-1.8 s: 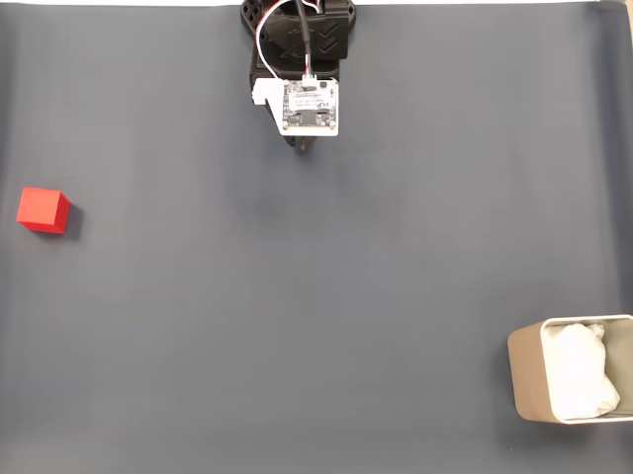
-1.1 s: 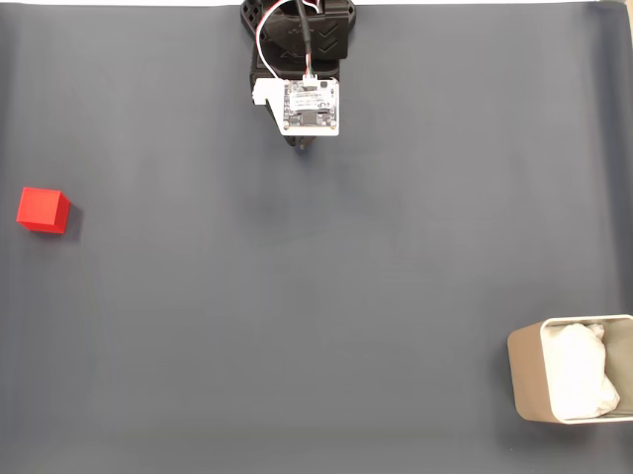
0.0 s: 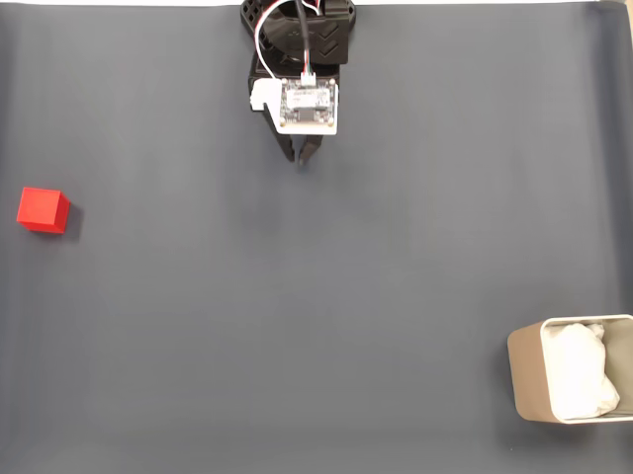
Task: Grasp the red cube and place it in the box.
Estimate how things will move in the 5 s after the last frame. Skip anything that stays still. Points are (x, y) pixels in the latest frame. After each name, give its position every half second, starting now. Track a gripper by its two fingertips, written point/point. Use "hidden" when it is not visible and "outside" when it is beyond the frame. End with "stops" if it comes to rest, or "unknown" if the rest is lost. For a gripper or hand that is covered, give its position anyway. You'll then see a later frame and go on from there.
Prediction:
black robot gripper: (292, 162)/(302, 164) (284, 177)/(298, 179) (232, 185)/(247, 189) (132, 175)/(145, 184) (77, 162)/(89, 177) (46, 164)/(64, 189) (24, 172)/(48, 207) (6, 185)/(28, 229) (0, 194)/(18, 245) (0, 194)/(20, 246) (0, 192)/(42, 244)

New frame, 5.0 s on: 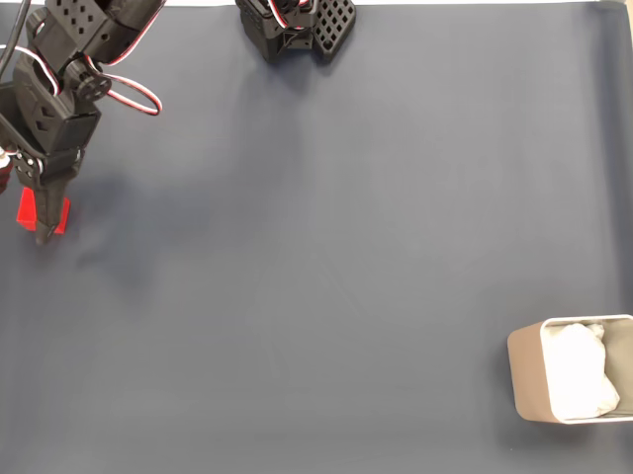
red cube: (44, 210) (44, 210) (45, 213) (48, 216) (48, 218) (48, 219) (49, 219) (54, 221) (62, 227) (71, 233) (74, 235)
black robot gripper: (0, 192)/(42, 244) (16, 189)/(58, 238) (32, 191)/(76, 240) (41, 194)/(86, 243) (31, 197)/(76, 245) (20, 203)/(65, 250) (20, 207)/(67, 254) (31, 208)/(80, 255) (41, 212)/(92, 259) (51, 216)/(104, 262) (54, 219)/(105, 265)

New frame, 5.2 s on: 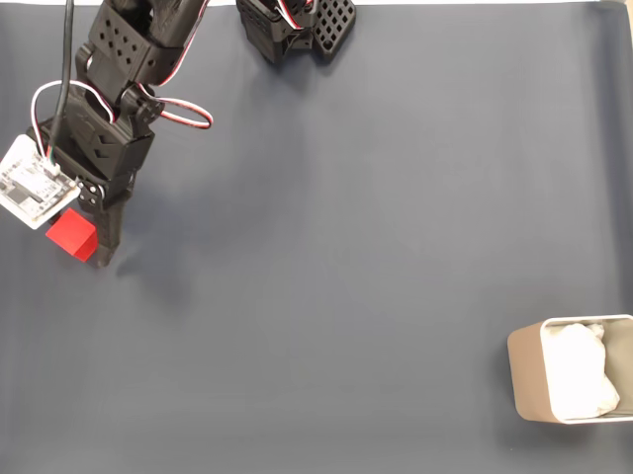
red cube: (74, 235) (74, 235) (73, 234) (78, 240) (119, 277) (223, 328) (380, 341) (500, 348) (574, 353) (601, 351) (614, 352)
black robot gripper: (53, 220)/(102, 267) (55, 220)/(109, 264) (56, 220)/(93, 254) (63, 227)/(99, 258) (103, 266)/(145, 292) (199, 324)/(252, 335) (351, 348)/(408, 332) (471, 360)/(520, 326) (547, 369)/(591, 333) (577, 368)/(617, 331) (591, 369)/(631, 332)

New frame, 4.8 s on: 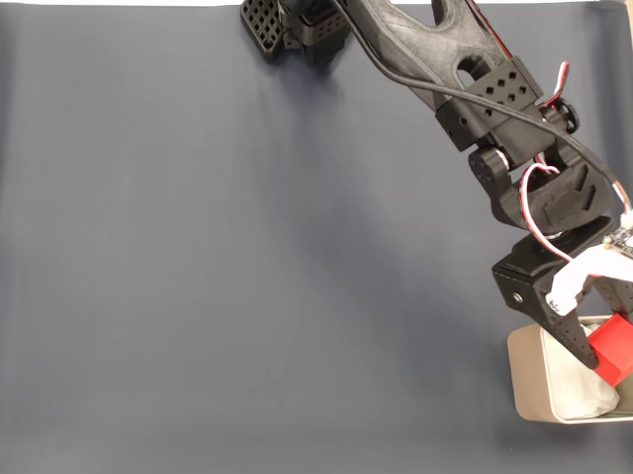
red cube: (617, 350) (609, 355) (603, 359) (599, 360) (589, 366) (576, 367) (566, 363) stops
black robot gripper: (594, 367)/(631, 330) (586, 372)/(627, 335) (580, 376)/(623, 340) (576, 377)/(619, 342) (576, 377)/(627, 328) (577, 377)/(631, 319) (579, 378)/(631, 321) (582, 380)/(631, 328) (503, 396)/(532, 375) (347, 323)/(362, 322) (283, 227)/(297, 227)

